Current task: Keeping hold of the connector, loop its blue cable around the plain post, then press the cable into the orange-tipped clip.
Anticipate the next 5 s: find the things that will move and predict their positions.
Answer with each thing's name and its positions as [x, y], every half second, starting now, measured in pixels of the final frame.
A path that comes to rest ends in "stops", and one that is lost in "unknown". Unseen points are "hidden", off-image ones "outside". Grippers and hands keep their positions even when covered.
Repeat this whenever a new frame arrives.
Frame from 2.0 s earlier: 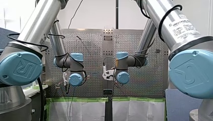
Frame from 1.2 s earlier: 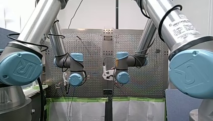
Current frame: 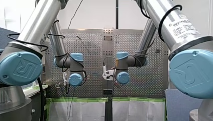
thin blue cable with connector: [80, 89] [80, 89] [80, 89] [80, 89] [80, 89] [80, 92] [80, 93] [79, 92] [79, 92] [78, 88] [78, 84]
robot's left gripper: [84, 74] [84, 74] [84, 74] [84, 74] [84, 74] [84, 74] [82, 81] [81, 79] [81, 79] [78, 76] [82, 64]
robot's right gripper: [114, 71] [114, 71] [114, 71] [114, 71] [114, 71] [115, 76] [115, 83] [115, 83] [116, 84] [115, 78] [113, 64]

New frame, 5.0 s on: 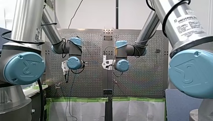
thin blue cable with connector: [78, 84] [78, 76] [75, 68] [72, 65] [70, 64] [68, 62] [69, 63] [70, 66] [70, 68] [71, 69] [71, 71]
robot's left gripper: [82, 64] [82, 51] [77, 37] [74, 31] [71, 32] [71, 27] [69, 30] [72, 38] [73, 40] [73, 44] [73, 44]
robot's right gripper: [113, 64] [112, 48] [111, 30] [110, 27] [109, 27] [109, 27] [108, 31] [108, 37] [108, 39] [109, 47] [110, 55]

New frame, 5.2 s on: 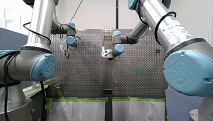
thin blue cable with connector: [71, 71] [72, 72] [73, 73] [75, 73] [76, 72] [78, 71] [79, 70] stops
robot's left gripper: [74, 44] [74, 49] [74, 49] [73, 49] stops
robot's right gripper: [110, 57] [109, 61] [107, 71] [110, 85] [116, 98] [126, 107] [131, 105] [130, 108] [130, 111] [130, 104] [131, 101]

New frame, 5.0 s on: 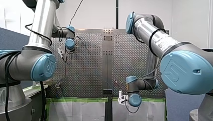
robot's left gripper: [72, 49] [71, 49] [71, 49] [71, 49] [71, 49] [71, 50] [67, 51] [67, 50] [71, 50] [73, 48] [74, 47]
robot's right gripper: [131, 101] [131, 90] [130, 78] [129, 81] [130, 88] [130, 93] [130, 95] stops

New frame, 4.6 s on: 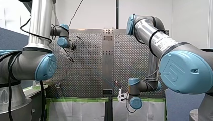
robot's left gripper: [74, 48] [74, 47] [76, 40] [74, 39] [72, 32] [76, 27] [77, 28] [76, 33] [76, 39] [73, 37] [70, 33]

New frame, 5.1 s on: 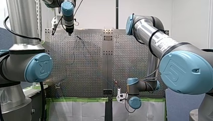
robot's left gripper: [70, 32] [71, 32] [75, 36] [80, 42] [83, 41] [86, 46] [87, 49] [87, 55] [84, 54] [84, 55] [86, 63]

